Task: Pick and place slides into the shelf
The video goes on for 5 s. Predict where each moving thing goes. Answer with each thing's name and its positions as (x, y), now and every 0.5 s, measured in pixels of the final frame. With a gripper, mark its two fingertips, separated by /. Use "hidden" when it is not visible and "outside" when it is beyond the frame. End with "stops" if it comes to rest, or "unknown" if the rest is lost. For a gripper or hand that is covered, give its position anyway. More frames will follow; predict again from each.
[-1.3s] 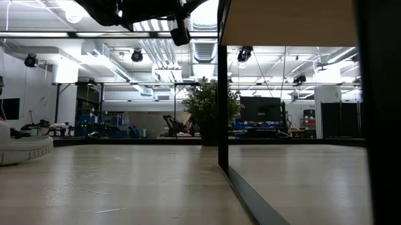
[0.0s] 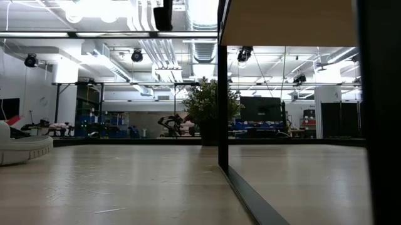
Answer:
robot's right gripper: (281, 0)/(283, 9) (279, 8)/(281, 16) (279, 9)/(282, 17) (279, 9)/(281, 17) outside/(285, 5) outside outside outside outside outside outside

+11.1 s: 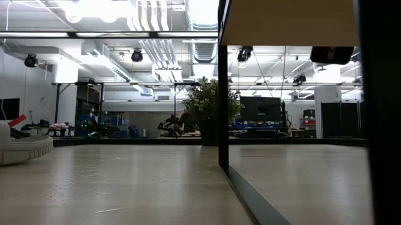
robot's left gripper: outside outside outside outside outside outside outside outside outside (114, 2)/outside (62, 26)/outside
robot's right gripper: (355, 10)/(355, 12) (357, 11)/(356, 13) (355, 17)/(354, 19) (358, 23)/(357, 26) (353, 30)/(353, 33) (351, 21)/(346, 41) (329, 5)/(322, 33) outside/(307, 20) outside outside outside/(283, 3)

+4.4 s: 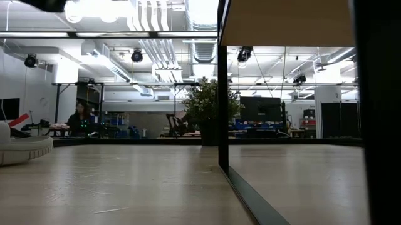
robot's left gripper: outside (71, 22)/outside (83, 4)/outside outside outside outside outside outside outside outside outside
robot's right gripper: outside outside/(284, 2) outside/(282, 5) outside/(281, 5) outside/(281, 6) outside/(280, 7) outside/(277, 11) outside/(275, 14) outside/(272, 13) stops

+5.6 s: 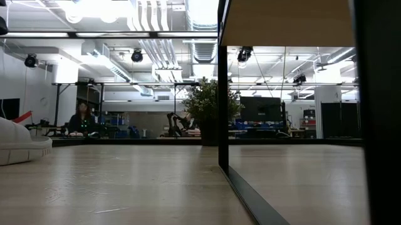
white slide sandal: (19, 144) (19, 144) (43, 115) (72, 77) (102, 40) (141, 28) (172, 23) (177, 20) (184, 17) (191, 15) (192, 14)
robot's left gripper: outside outside outside (51, 48)/(51, 48) (116, 11)/(116, 11) (151, 3)/(151, 3) outside outside outside outside outside
robot's right gripper: outside/(269, 13) outside/(267, 15) outside/(268, 16) (267, 7)/(267, 29) (255, 2)/(255, 23) outside/(251, 25) (244, 5)/(248, 34) (224, 15)/(228, 42) (220, 21)/(225, 49) (219, 23)/(224, 48) (221, 32)/(222, 41)

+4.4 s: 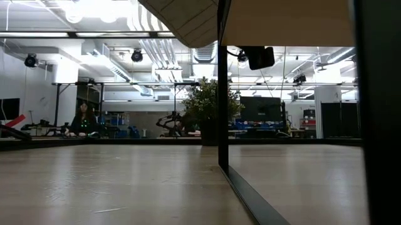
white slide sandal: (190, 15) (192, 15) (194, 12) (196, 9) (201, 6) (207, 2) hidden hidden hidden hidden hidden
robot's right gripper: (219, 23)/(224, 49) (220, 29)/(223, 42) (220, 36)/(221, 39) (221, 35)/(222, 38) (226, 28)/(226, 31) (232, 18)/(232, 21) outside outside outside (282, 1)/(281, 5) (283, 10)/(283, 14)

